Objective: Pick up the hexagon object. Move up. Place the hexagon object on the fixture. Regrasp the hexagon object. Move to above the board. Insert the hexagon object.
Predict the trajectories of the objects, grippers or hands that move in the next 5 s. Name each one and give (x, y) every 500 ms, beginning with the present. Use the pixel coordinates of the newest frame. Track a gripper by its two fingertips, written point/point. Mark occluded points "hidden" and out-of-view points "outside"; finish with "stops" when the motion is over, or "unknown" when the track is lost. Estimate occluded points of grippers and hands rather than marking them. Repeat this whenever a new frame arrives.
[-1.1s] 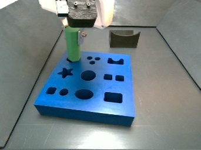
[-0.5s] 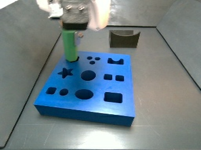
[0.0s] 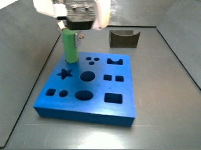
green hexagonal peg: (70, 46) (69, 48) (71, 48) (72, 49) (73, 48) (74, 47) (76, 47) (75, 47) (74, 47) (75, 46) (76, 46)
blue board with shaped holes: (89, 86) (88, 86) (90, 87) (90, 87) (90, 87) (92, 87) (93, 86) (92, 85) (91, 84) (91, 82) (91, 81)
gripper: (78, 46)/(67, 43) (77, 49)/(67, 46) (78, 49)/(68, 46) (78, 50)/(68, 47) (80, 50)/(69, 46) (81, 49)/(71, 46) (83, 48)/(73, 45) (82, 49)/(73, 46) (81, 50)/(72, 47) (82, 49)/(73, 46) (85, 49)/(75, 46)

